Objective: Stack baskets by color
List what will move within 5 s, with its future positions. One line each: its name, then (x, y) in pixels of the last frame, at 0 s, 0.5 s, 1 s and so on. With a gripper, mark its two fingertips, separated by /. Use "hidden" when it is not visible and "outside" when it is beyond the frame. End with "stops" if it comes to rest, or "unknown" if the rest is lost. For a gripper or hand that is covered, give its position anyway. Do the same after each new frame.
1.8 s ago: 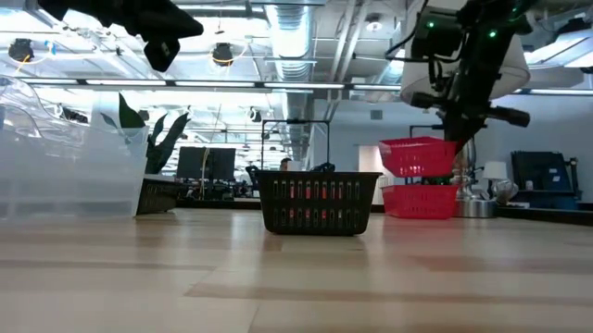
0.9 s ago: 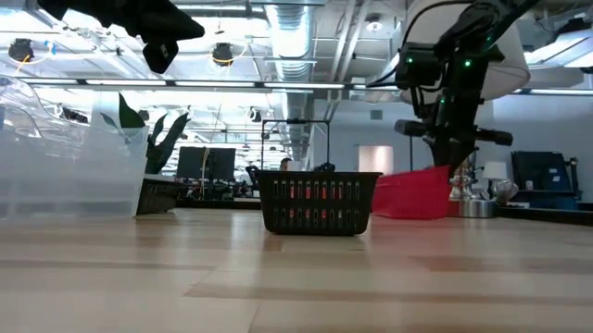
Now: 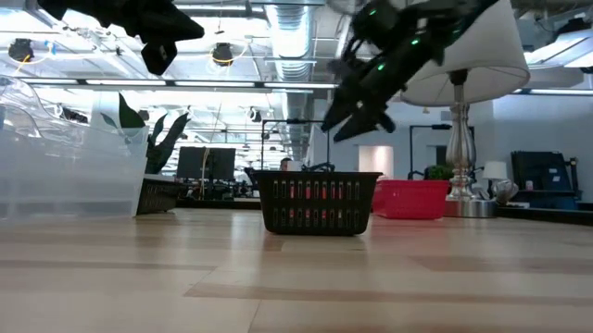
red plastic basket: (315, 199) (315, 199) (316, 199) (332, 164) (384, 118) (410, 149) (406, 177) (402, 188) stops
robot's left gripper: (202, 33)/(202, 33) (201, 35)/(201, 35) (203, 43)/(203, 43) (204, 46)/(204, 46) (205, 47)/(205, 47) (201, 38)/(201, 38) (199, 36)/(199, 36) (199, 36)/(199, 36) (201, 40)/(201, 40) (203, 37)/(203, 37) (206, 38)/(206, 38)
robot's right gripper: (323, 126)/(335, 137) (315, 169)/(321, 169) (338, 200)/(339, 198) (318, 154)/(318, 154) (389, 115)/(389, 115) (388, 162)/(388, 162) (379, 176)/(384, 177) (370, 158)/(396, 160) (419, 73)/(451, 90) outside outside

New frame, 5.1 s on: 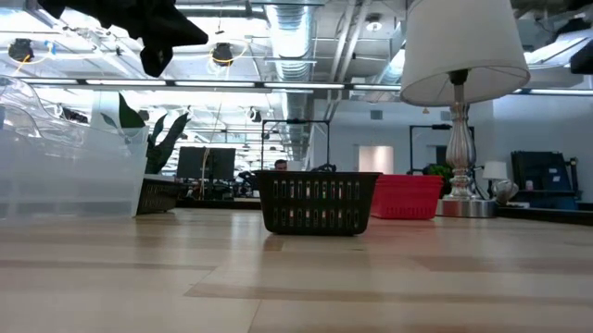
black plastic basket: hidden hidden hidden hidden hidden (326, 81) (320, 121) (318, 156) (316, 182) (309, 191) (309, 196)
robot's left gripper: (206, 39)/(206, 39) (207, 46)/(207, 46) (207, 46)/(207, 46) (207, 48)/(207, 48) (207, 50)/(207, 50) (207, 48)/(207, 48) (206, 47)/(206, 47) (205, 47)/(205, 47) (205, 48)/(205, 48) (205, 51)/(205, 51) (192, 115)/(192, 115)
robot's right gripper: outside outside outside (481, 52)/(481, 53) (358, 73)/(358, 73) (346, 124)/(346, 124) (347, 170)/(352, 173) (345, 172)/(363, 180) (352, 170)/(356, 172) (342, 162)/(357, 170) (331, 77)/(358, 102)

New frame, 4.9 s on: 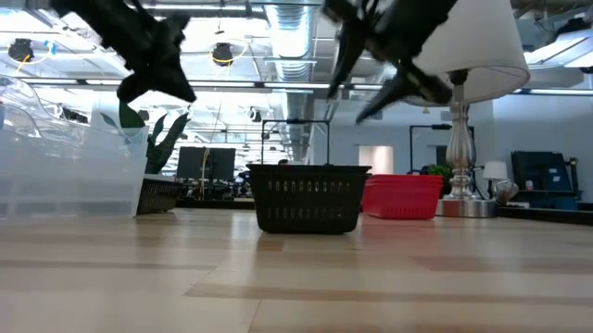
black plastic basket: (309, 203) (309, 203) (309, 203) (309, 203) (309, 203) (309, 203) (309, 203) (304, 203) (292, 203) stops
black plastic basket: (309, 196) (309, 196) (309, 196) (309, 196) (309, 196) (309, 196) (309, 196) (304, 196) (292, 196) stops
black plastic basket: (148, 196) (148, 196) (148, 196) (148, 196) (169, 186) (221, 161) (274, 136) (298, 141) (293, 161) (294, 184) (294, 189)
robot's left gripper: (195, 99)/(195, 99) (175, 159)/(181, 160) (169, 169)/(187, 172) (154, 196)/(169, 198) (198, 181)/(198, 181) (290, 80)/(290, 80) (268, 85)/(268, 85) (249, 147)/(249, 147) (248, 159)/(248, 159) (267, 147)/(248, 154) (242, 44)/(229, 42)
robot's right gripper: (330, 99)/(359, 121) (349, 45)/(372, 72) (375, 64)/(399, 87) (386, 67)/(407, 88) (391, 73)/(411, 92) (396, 74)/(416, 93) (430, 28)/(448, 53) (430, 22)/(448, 48) (425, 29)/(444, 54) (426, 28)/(444, 54) (405, 12)/(411, 37)

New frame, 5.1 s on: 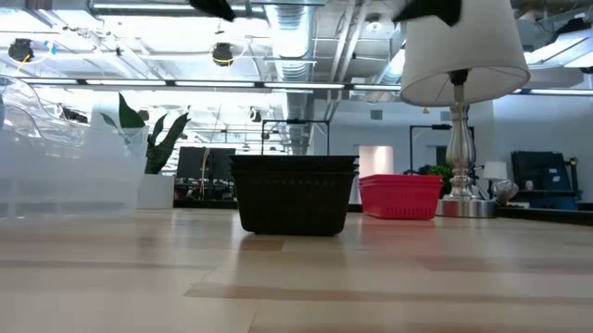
robot's left gripper: (233, 23)/(223, 17) outside (139, 1)/(139, 0) (152, 38)/(152, 38) (158, 59)/(158, 59) (159, 88)/(158, 88) stops
robot's right gripper: outside/(395, 23) outside/(342, 4) (410, 9)/(409, 10) (438, 62)/(438, 63) (453, 92)/(453, 92) (458, 111)/(457, 114) stops

